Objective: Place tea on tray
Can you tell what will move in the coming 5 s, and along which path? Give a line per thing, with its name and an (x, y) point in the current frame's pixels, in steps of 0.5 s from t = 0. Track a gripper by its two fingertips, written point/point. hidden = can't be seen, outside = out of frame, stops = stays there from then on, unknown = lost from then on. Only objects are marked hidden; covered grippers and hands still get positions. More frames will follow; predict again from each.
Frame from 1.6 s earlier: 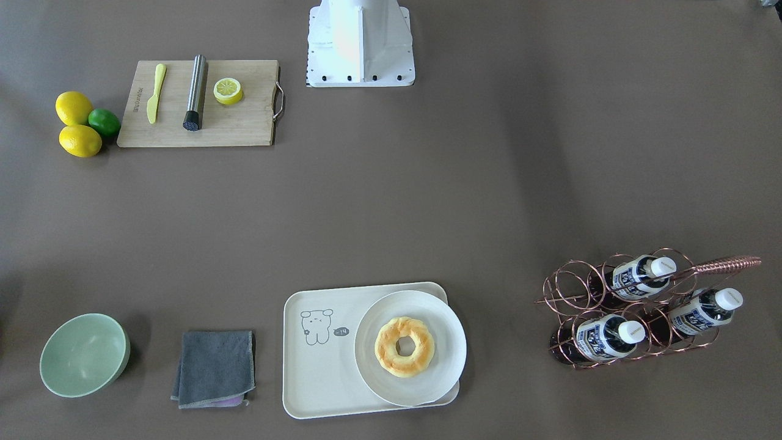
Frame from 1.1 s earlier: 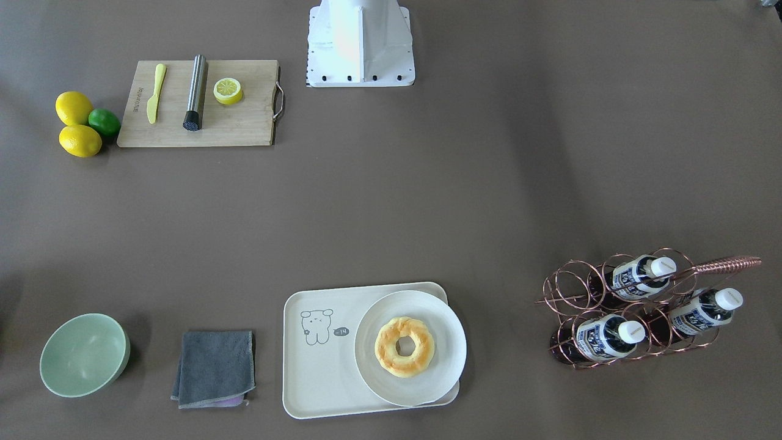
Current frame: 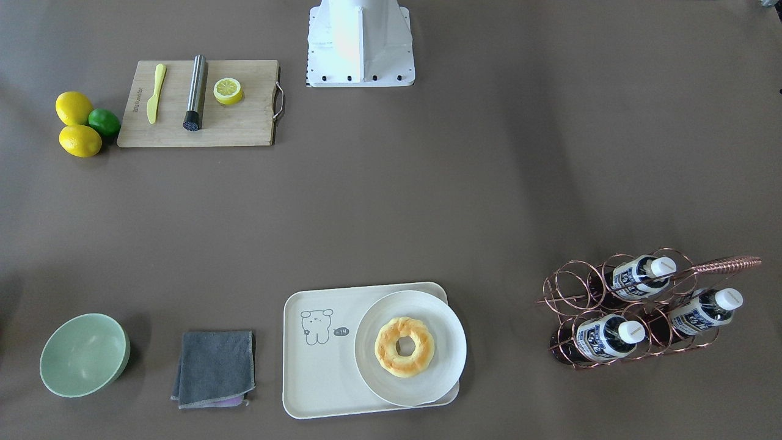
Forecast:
robot's left gripper: outside/(778, 95) outside/(777, 103) outside/(775, 101) outside/(774, 101) outside/(774, 101) outside/(774, 101) outside/(775, 103) outside/(770, 101) outside/(767, 109) outside/(733, 138) (727, 190)/(673, 179)

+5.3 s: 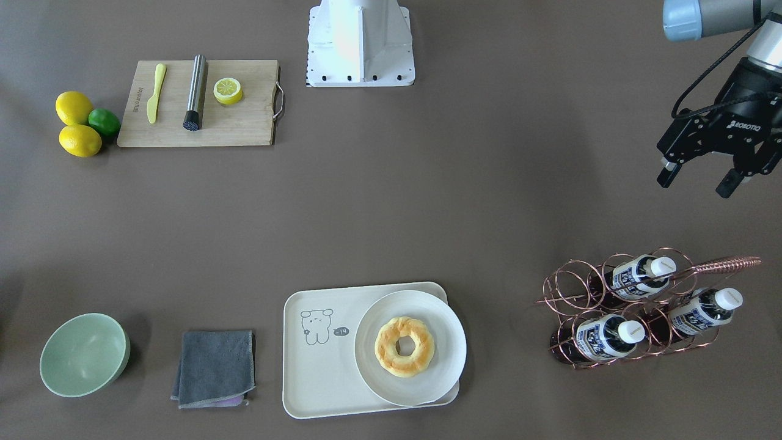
tea bottle with white cap: (632, 279) (632, 279) (632, 279) (632, 279) (632, 279) (632, 279) (632, 279) (634, 277) (652, 261) (671, 245) (631, 215)
robot's left gripper: (711, 218)/(655, 211) (696, 254)/(641, 249) (690, 262)/(639, 259) (688, 265)/(641, 262) (687, 266)/(642, 264) (686, 267)/(644, 266) (676, 268)/(641, 267) (663, 269)/(644, 268) (682, 263)/(663, 262) (732, 226)/(711, 225) (723, 154)/(700, 153)

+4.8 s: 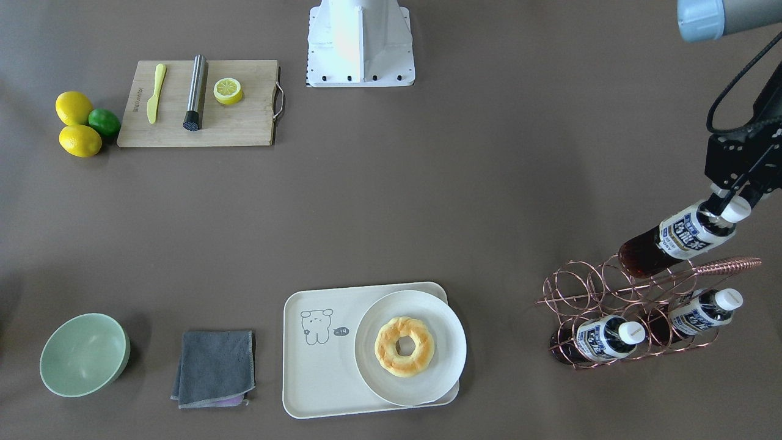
tea bottle with white cap: (681, 237) (574, 189) (467, 141) (394, 160) (363, 174) (360, 176) stops
robot's left gripper: (741, 186)/(719, 185) (661, 123)/(639, 122) (491, 101)/(470, 101) (393, 131)/(373, 132) (364, 157)/(346, 158) (363, 156)/(344, 157) (377, 147)/(331, 148) (390, 133)/(337, 131) (472, 143)/(417, 137) (576, 162)/(523, 152) (719, 165)/(662, 153)

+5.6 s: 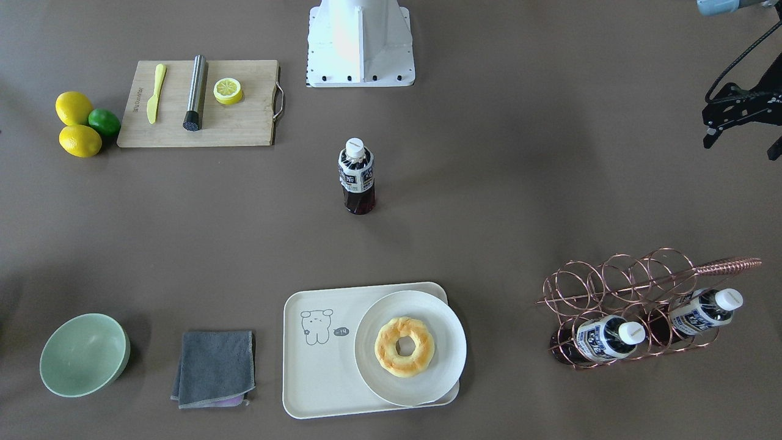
tea bottle with white cap: (357, 178) (357, 178) (357, 178) (357, 178) (357, 178) (357, 178) (358, 178) (358, 186) (326, 248) (316, 287) (312, 320)
robot's right gripper: outside (189, 126)/(137, 134) (314, 100)/(262, 107) (366, 112)/(317, 114) (376, 142)/(333, 144) (368, 155)/(332, 156) (360, 156)/(342, 157) (365, 155)/(346, 155) (329, 221)/(306, 221) (311, 329)/(286, 327) (312, 347)/(289, 346)

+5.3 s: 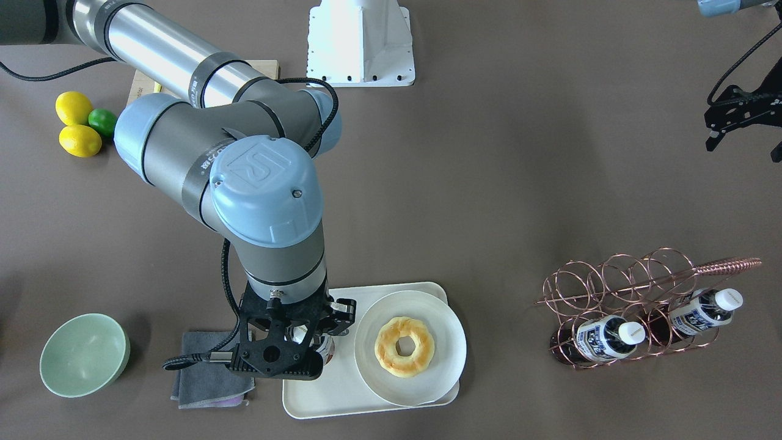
robot's left gripper: (768, 158)/(709, 147) (768, 159)/(709, 149) (769, 160)/(709, 149) (769, 161)/(710, 151) (769, 161)/(710, 151) (769, 161)/(710, 151) outside/(735, 147) outside/(760, 144) outside/(763, 140) outside outside
robot's right gripper: (315, 342)/(292, 341) (313, 337)/(291, 337) (309, 336)/(287, 335) (309, 336)/(287, 335) (318, 333)/(283, 332) (327, 324)/(261, 324) (250, 280)/(182, 282) (97, 226)/(27, 228) outside outside outside

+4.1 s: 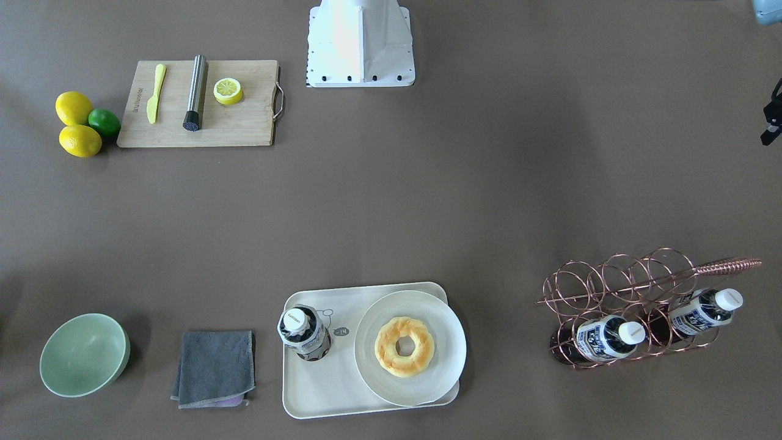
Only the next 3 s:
robot's left gripper: outside/(766, 139) outside outside outside outside outside outside

